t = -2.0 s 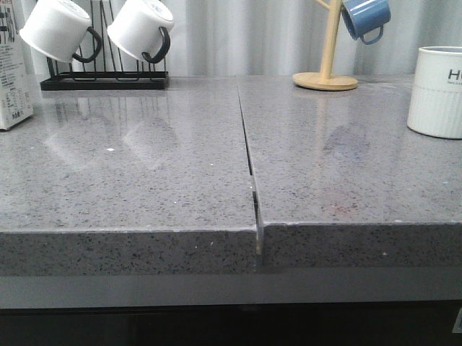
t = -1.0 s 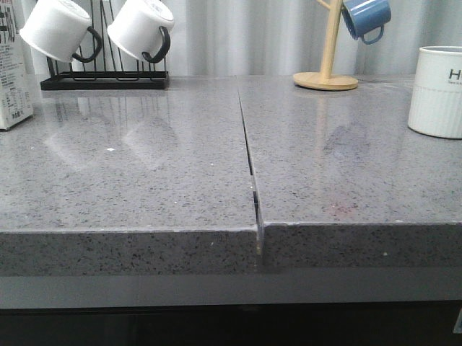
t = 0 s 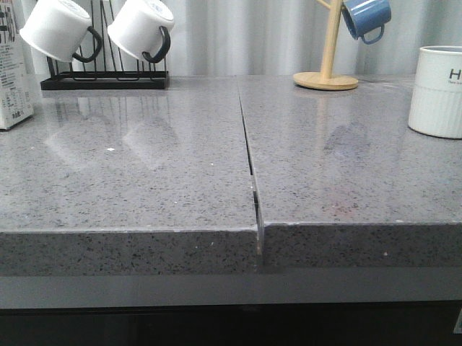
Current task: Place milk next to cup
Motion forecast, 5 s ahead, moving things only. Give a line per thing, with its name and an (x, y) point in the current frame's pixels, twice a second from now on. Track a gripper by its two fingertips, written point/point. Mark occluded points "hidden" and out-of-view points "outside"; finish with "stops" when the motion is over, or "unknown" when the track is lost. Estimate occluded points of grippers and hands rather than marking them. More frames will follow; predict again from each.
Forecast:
white HOME mug: (448, 92) (448, 92) (448, 92) (447, 92) (423, 75) (398, 58) (327, 42) (263, 75) (248, 95) (246, 96) (244, 97)
robot's right gripper: outside outside outside outside outside outside (360, 51)/(362, 51) (285, 94)/(288, 94) (279, 102)/(288, 102) (274, 103)/(299, 101) (315, 71)/(332, 71)

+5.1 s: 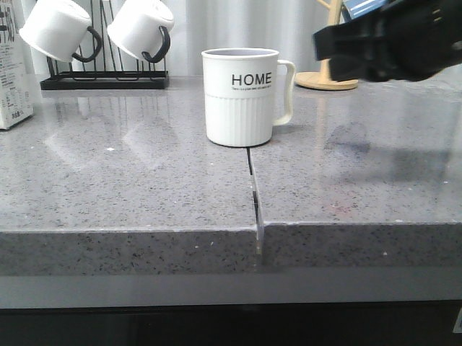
blue and white milk carton: (1, 59) (1, 59) (1, 59) (1, 59) (1, 59) (1, 59) (1, 59) (1, 59) (1, 59) (26, 50) (57, 39)
robot's left gripper: outside outside outside outside outside outside outside outside/(5, 53) outside/(27, 55) outside/(23, 47) (29, 17)/(69, 16)
robot's right gripper: (333, 67)/(341, 67) outside outside outside stops

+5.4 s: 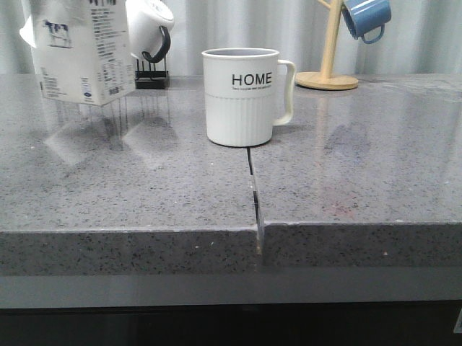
blue and white milk carton: (81, 30) (128, 50) (141, 56) (154, 62) stops
robot's left gripper: (95, 12)/(132, 9) (148, 41)/(183, 36) (167, 53)/(203, 48) (158, 57)/(210, 49) (106, 26)/(160, 22) outside outside outside outside outside outside

